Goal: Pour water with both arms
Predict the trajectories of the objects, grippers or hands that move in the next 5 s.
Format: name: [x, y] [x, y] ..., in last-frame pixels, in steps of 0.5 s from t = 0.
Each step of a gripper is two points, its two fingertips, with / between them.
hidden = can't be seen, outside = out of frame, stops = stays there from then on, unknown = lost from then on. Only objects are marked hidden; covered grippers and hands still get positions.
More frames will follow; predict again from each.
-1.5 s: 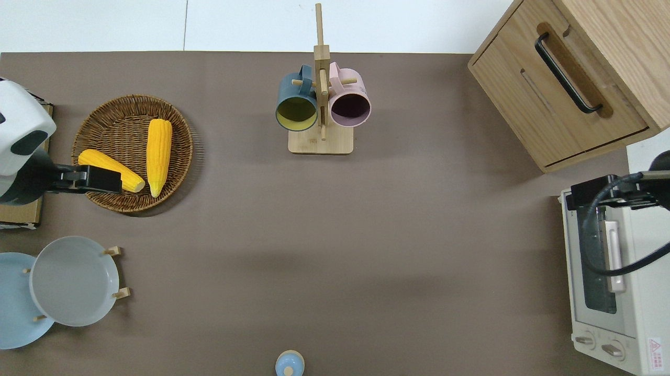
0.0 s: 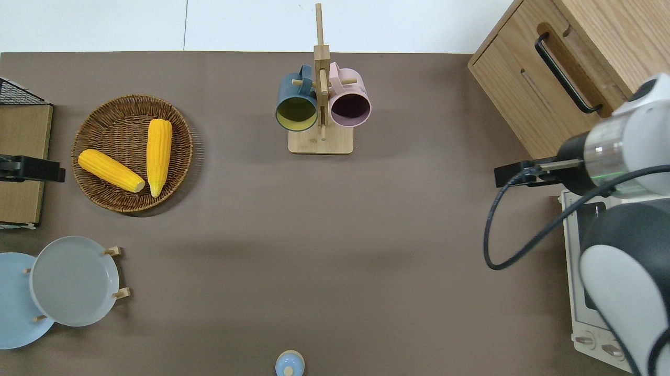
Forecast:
pink mug: [349, 98] [349, 98] [349, 98] [349, 98] [349, 98] [349, 97] [351, 95] [353, 95] [370, 92] [395, 98] [425, 111]
right gripper: [495, 170]/[497, 185] [437, 158]/[440, 171] [379, 146]/[383, 158] [354, 131]/[359, 143] [351, 113]/[357, 127] [350, 109]/[356, 121] [353, 108]/[358, 119] [354, 108]/[359, 119] [373, 106]/[378, 118] [399, 112]/[405, 123] [429, 123]/[434, 135]

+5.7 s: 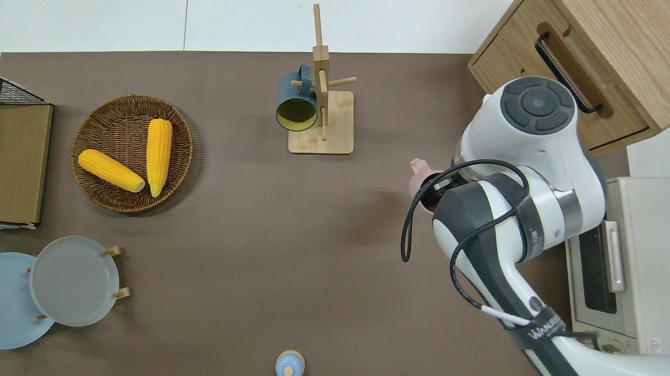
pink mug: [430, 187] [364, 218] [298, 249] [270, 247] [249, 241] [247, 235] stops
clear bottle with white top: hidden hidden [29, 175] [53, 191] [80, 210] [83, 211] [99, 217] [110, 220] [148, 235] [190, 263] [214, 280]
left gripper: outside outside [61, 172]/[50, 196] [85, 190]/[75, 214] [113, 210]/[105, 234] [115, 211]/[107, 235] [131, 217]/[121, 241] [141, 222]/[131, 244] [177, 239]/[167, 261] [216, 269]/[208, 290] [237, 287]/[230, 306]
right gripper: [430, 191]/[435, 205] [361, 218]/[367, 221] [292, 244]/[299, 237] [265, 242]/[272, 233] [244, 236]/[251, 227] [239, 225]/[247, 216] [284, 205]/[296, 213] [411, 185]/[420, 199] [544, 180]/[545, 195] [559, 183]/[559, 199] [555, 183]/[555, 199]

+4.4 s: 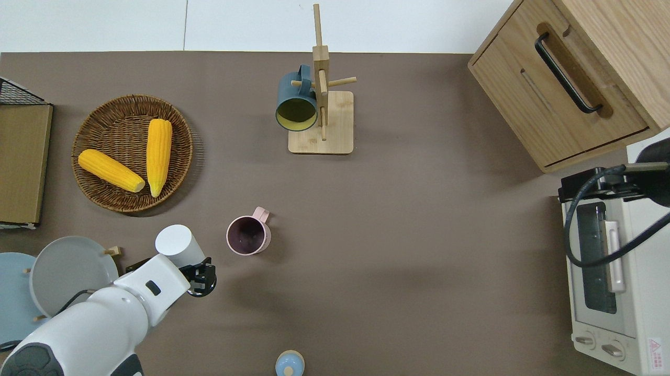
clear bottle with white top: [185, 259] [209, 277] [231, 292] [237, 287] [236, 287] [233, 287] stops
left gripper: [211, 265]/[204, 287] [233, 283]/[225, 303] [252, 298]/[245, 315] [260, 292]/[255, 307] [259, 290]/[254, 301] [256, 288]/[253, 298] [257, 284]/[254, 295] [256, 281]/[253, 294] [255, 281]/[252, 293] [255, 278]/[253, 291] [255, 275]/[253, 289]

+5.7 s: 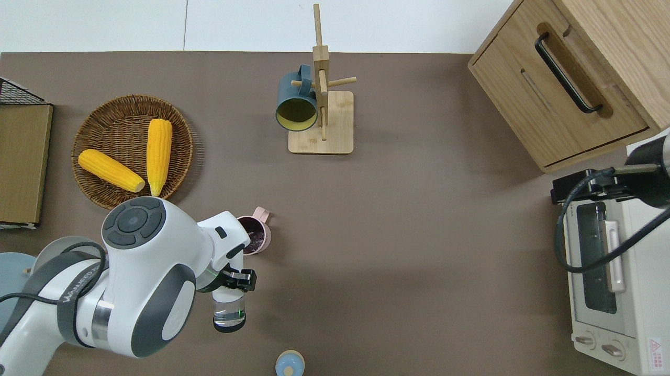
clear bottle with white top: [229, 284] [229, 283] [230, 279] [223, 278] [214, 279] [161, 250] [86, 208] [44, 185] hidden hidden hidden
left gripper: [255, 273]/[253, 288] [254, 272]/[252, 287] [255, 276]/[251, 291] [249, 279]/[244, 297] [241, 282]/[234, 302] [190, 251]/[182, 274] [117, 208]/[108, 234] [75, 184]/[66, 211] outside outside outside

